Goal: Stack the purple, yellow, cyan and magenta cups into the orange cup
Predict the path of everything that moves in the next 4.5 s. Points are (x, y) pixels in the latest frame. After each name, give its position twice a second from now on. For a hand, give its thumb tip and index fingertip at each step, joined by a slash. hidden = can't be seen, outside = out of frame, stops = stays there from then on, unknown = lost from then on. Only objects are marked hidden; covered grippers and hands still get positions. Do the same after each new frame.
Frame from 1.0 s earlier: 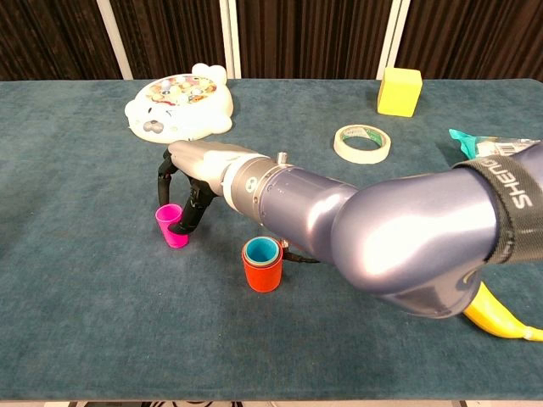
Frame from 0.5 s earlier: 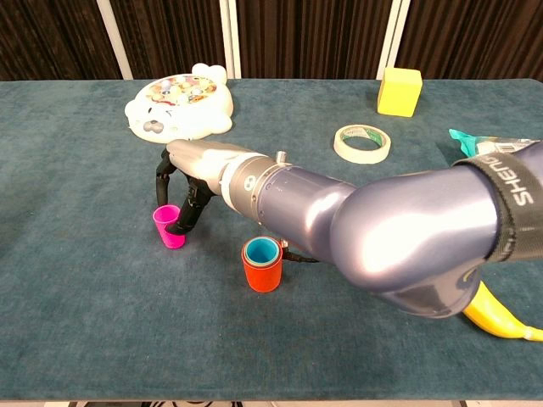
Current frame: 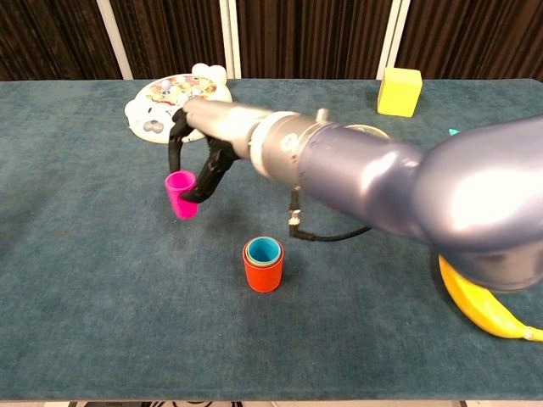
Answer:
magenta cup: (182, 194) (239, 189) (271, 200) (278, 219) (274, 233) (270, 241) (269, 249) (268, 259) stops
five-fingered robot hand: (182, 196)/(176, 174) (242, 190)/(232, 166) (275, 201)/(263, 176) (283, 223)/(270, 196) (280, 237)/(266, 210) (274, 247)/(261, 220) (282, 238)/(263, 200) (299, 206)/(266, 138) (481, 124)/(461, 45) outside

